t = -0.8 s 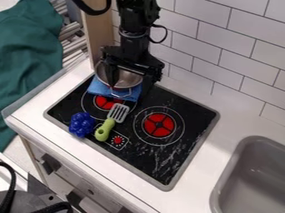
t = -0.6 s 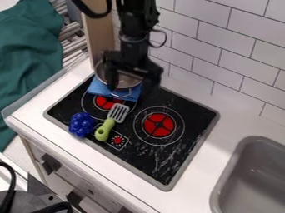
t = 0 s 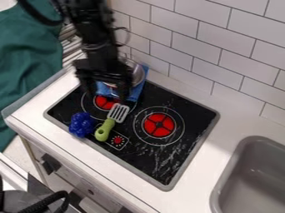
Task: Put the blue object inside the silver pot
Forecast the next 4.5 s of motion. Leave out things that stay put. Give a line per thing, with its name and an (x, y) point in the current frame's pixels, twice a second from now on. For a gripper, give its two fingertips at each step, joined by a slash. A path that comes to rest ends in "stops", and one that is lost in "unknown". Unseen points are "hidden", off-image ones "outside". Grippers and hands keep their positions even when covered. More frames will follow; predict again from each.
blue toy berry cluster: (82, 125) (82, 125) (81, 125) (80, 125) (91, 103) (104, 77) (114, 63) (117, 68) (121, 72) (124, 76)
black robot gripper: (90, 98)/(123, 103) (67, 113)/(98, 116) (63, 128)/(93, 133) (65, 134)/(93, 140) (77, 113)/(103, 118) (91, 87)/(116, 92) (99, 72)/(124, 77) (97, 75)/(123, 81) (94, 77)/(123, 84) (93, 80)/(122, 87)

